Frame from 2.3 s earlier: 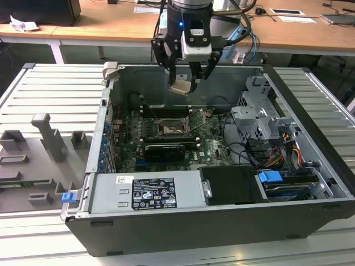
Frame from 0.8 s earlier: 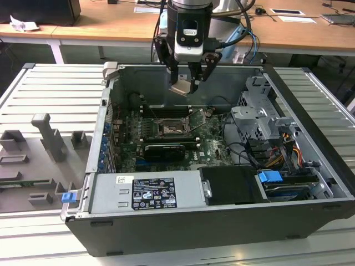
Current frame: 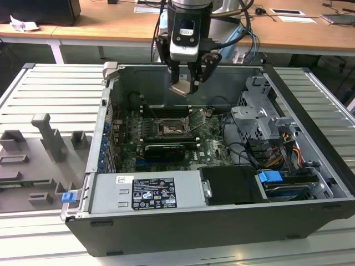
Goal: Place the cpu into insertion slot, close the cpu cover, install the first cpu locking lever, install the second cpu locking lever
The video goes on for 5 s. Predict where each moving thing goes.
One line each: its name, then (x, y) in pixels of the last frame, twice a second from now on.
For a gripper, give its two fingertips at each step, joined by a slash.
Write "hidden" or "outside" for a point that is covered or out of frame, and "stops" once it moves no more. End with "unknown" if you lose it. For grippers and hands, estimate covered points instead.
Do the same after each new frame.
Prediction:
gripper: (192, 95)/(176, 87) (192, 96)/(177, 87) (192, 96)/(178, 87) (192, 97)/(178, 87) (192, 97)/(179, 87) (192, 98)/(180, 87) (192, 98)/(180, 87) (191, 99)/(181, 88) (191, 100)/(182, 89) (191, 102)/(183, 90) (190, 103)/(183, 92)

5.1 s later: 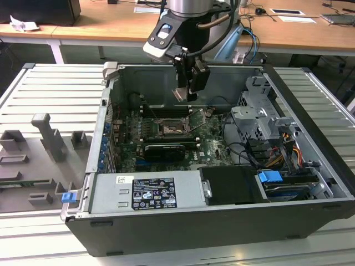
silver square CPU: (184, 93) (183, 95) (183, 97) (183, 98) (183, 100) (183, 101) (183, 103) (183, 103) stops
gripper: (190, 104)/(183, 92) (190, 105)/(183, 94) (190, 107)/(183, 95) (190, 109)/(182, 97) (189, 110)/(182, 98) (189, 111)/(182, 99) (189, 112)/(182, 100) (189, 113)/(182, 101) stops

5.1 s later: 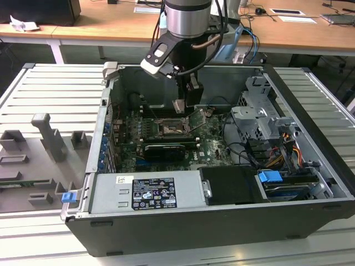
silver square CPU: (183, 106) (182, 107) (182, 108) (182, 109) (182, 109) (182, 110) (182, 110) (181, 111) (181, 113) (181, 115) (180, 116)
gripper: (188, 115)/(183, 103) (188, 116)/(184, 104) (188, 117)/(184, 105) (187, 118)/(184, 106) (187, 119)/(184, 106) (187, 119)/(184, 107) (187, 120)/(184, 108) (187, 121)/(183, 109) (186, 122)/(183, 110) (186, 124)/(183, 112) (185, 126)/(183, 114)

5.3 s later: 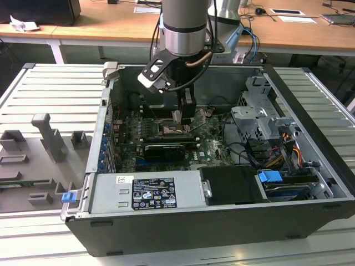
silver square CPU: (180, 117) (180, 118) (180, 119) (180, 120) (179, 120) (178, 120) (178, 120) (177, 120) (174, 121) stops
gripper: (185, 126)/(183, 114) (185, 127)/(182, 115) (185, 128)/(182, 116) (184, 129)/(182, 116) (184, 129)/(182, 117) (183, 129)/(180, 117) (182, 129)/(180, 117) (181, 129)/(179, 117) (178, 129)/(176, 118) stops

